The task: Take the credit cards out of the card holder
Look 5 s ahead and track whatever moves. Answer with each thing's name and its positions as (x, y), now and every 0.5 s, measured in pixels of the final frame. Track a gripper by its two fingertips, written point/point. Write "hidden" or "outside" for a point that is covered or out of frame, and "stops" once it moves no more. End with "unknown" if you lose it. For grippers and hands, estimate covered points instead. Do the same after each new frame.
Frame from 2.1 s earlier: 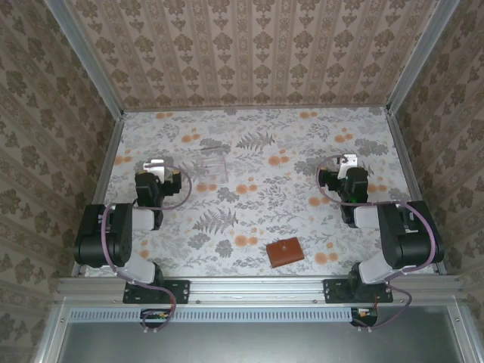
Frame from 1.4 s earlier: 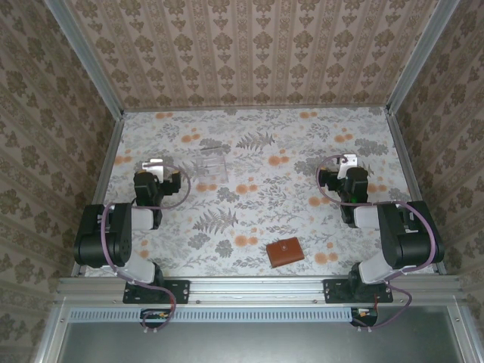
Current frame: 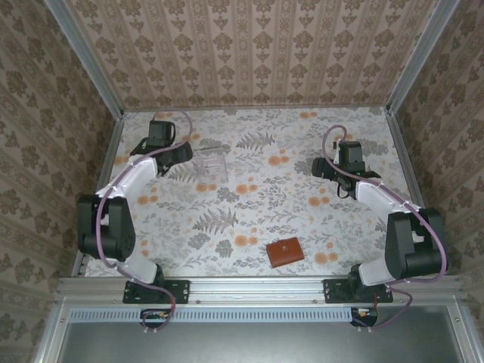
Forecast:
clear acrylic card stand: (211, 166) (211, 166) (211, 166) (224, 168) (245, 172) (257, 173) stops
robot's left gripper: (171, 156)/(186, 152) (190, 152)/(197, 151) (195, 158)/(199, 157) (199, 158)/(200, 158) (238, 156)/(238, 156) (241, 163)/(242, 163) (238, 163)/(244, 163) (228, 154)/(237, 153) (194, 161)/(204, 160) (186, 159)/(196, 158) (187, 161)/(198, 160)
robot's right gripper: (318, 165)/(340, 168) (318, 165)/(340, 168) (318, 166)/(340, 169) (319, 165)/(341, 168) (320, 161)/(342, 165) (320, 161)/(342, 164) (318, 163)/(340, 166) (295, 182)/(317, 185) (284, 210)/(304, 231) (286, 236)/(297, 262) (282, 240)/(291, 261)

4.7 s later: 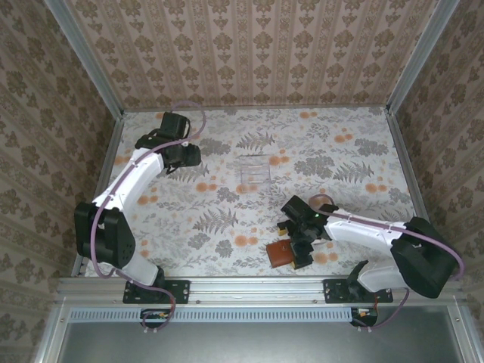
brown leather card holder: (285, 252) (284, 247) (273, 225) (268, 220) (265, 218) stops
robot's left gripper: (186, 159)/(196, 158) (188, 161)/(198, 160) (191, 161)/(201, 161) (196, 175)/(206, 174) (206, 181)/(217, 181) (230, 196)/(238, 195) (256, 207)/(265, 206) (258, 215)/(268, 215) (255, 215)/(265, 215) (257, 219)/(264, 219) (259, 218)/(260, 218)
robot's right gripper: (282, 236)/(292, 263) (283, 237)/(291, 257) (267, 217)/(283, 227) (255, 216)/(273, 215) (253, 212)/(275, 212) (268, 199)/(286, 206) (276, 201)/(292, 208) (280, 199)/(295, 206) (280, 200)/(295, 206) (279, 200)/(294, 206) (274, 201)/(287, 207)

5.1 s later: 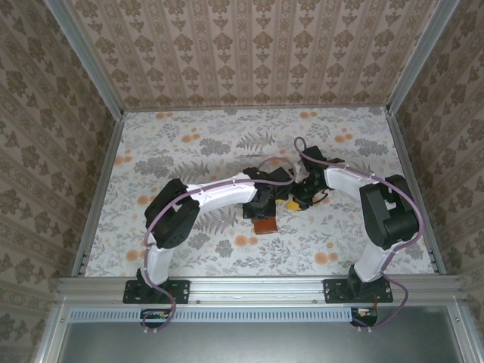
brown leather card holder: (264, 218) (263, 217) (262, 216) (261, 216) (261, 216) (263, 216) (263, 216) (266, 216) (253, 210) stops
black credit card: hidden hidden hidden hidden hidden hidden (263, 216) (264, 215) (250, 210) stops
robot's left gripper: (259, 217)/(260, 217) (252, 210)/(252, 210) (237, 218)/(237, 217) (237, 218)/(237, 218) (238, 217)/(238, 217) (238, 217)/(238, 217) (238, 218)/(238, 217) (236, 218)/(237, 217) (220, 214)/(223, 213) (223, 202)/(229, 200) (240, 210)/(247, 209)
robot's right gripper: (274, 201)/(286, 207) (274, 206)/(287, 211) (260, 210)/(281, 212) (249, 215)/(274, 213) (250, 218)/(274, 215) (252, 215)/(276, 213) (263, 208)/(281, 207) (282, 211)/(284, 211) (269, 205)/(270, 205) (269, 205)/(270, 206) (269, 205)/(277, 205)

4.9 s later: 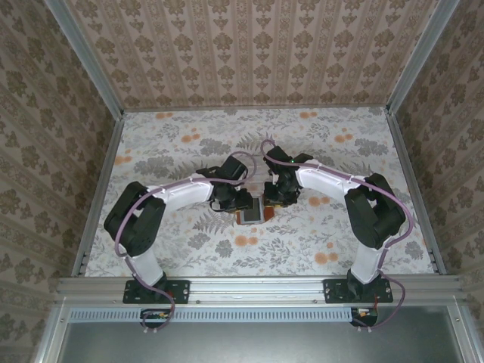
robot's right gripper: (268, 205)/(274, 205) (277, 210)/(288, 210) (279, 212)/(293, 211) (274, 203)/(283, 203) (259, 201)/(264, 202) (256, 207)/(260, 209) (256, 208)/(261, 210) (261, 209)/(266, 211) (261, 207)/(266, 209) (262, 207)/(268, 209) (260, 208)/(263, 210)

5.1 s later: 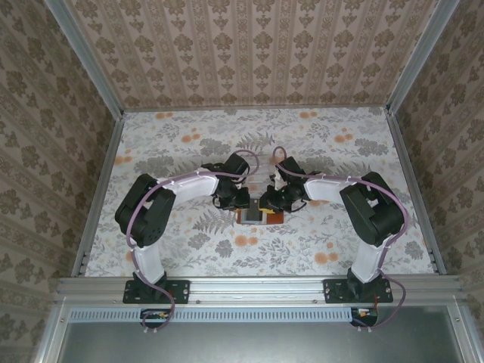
black credit card: (256, 209) (267, 209) stops
robot's left gripper: (242, 208)/(246, 208) (242, 208)/(245, 208) (242, 208)/(245, 208) (241, 209)/(245, 208) (239, 210)/(244, 209) (254, 203)/(258, 203) (259, 211)/(261, 211) stops
robot's right gripper: (260, 208)/(262, 209) (268, 207)/(270, 208) (275, 209)/(277, 209) (277, 209)/(279, 210) (273, 207)/(278, 209) (272, 207)/(279, 209) (271, 207)/(278, 210) (268, 207)/(275, 210) (267, 205)/(273, 209) (265, 204)/(269, 207) (268, 208)/(270, 209)

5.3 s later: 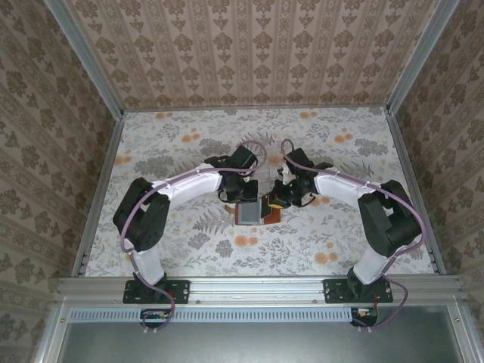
black credit card: (266, 205) (266, 186) (262, 177) (256, 175) (256, 186) stops
robot's left gripper: (252, 201)/(254, 201) (223, 195)/(226, 194) (207, 194)/(210, 193) (202, 191)/(204, 190) (201, 190)/(204, 188) (200, 190)/(203, 188) (199, 188)/(202, 187) (213, 184)/(215, 183) (233, 186)/(235, 185) (238, 199)/(239, 199) (235, 206)/(235, 206)
robot's right gripper: (269, 205)/(270, 205) (272, 186)/(272, 186) (264, 172)/(264, 172) (259, 173)/(260, 172) (259, 184)/(259, 183) (256, 185)/(256, 182) (255, 179)/(255, 177) (256, 174)/(257, 172) (259, 180)/(261, 179) (256, 196)/(259, 196) (252, 203)/(256, 203)

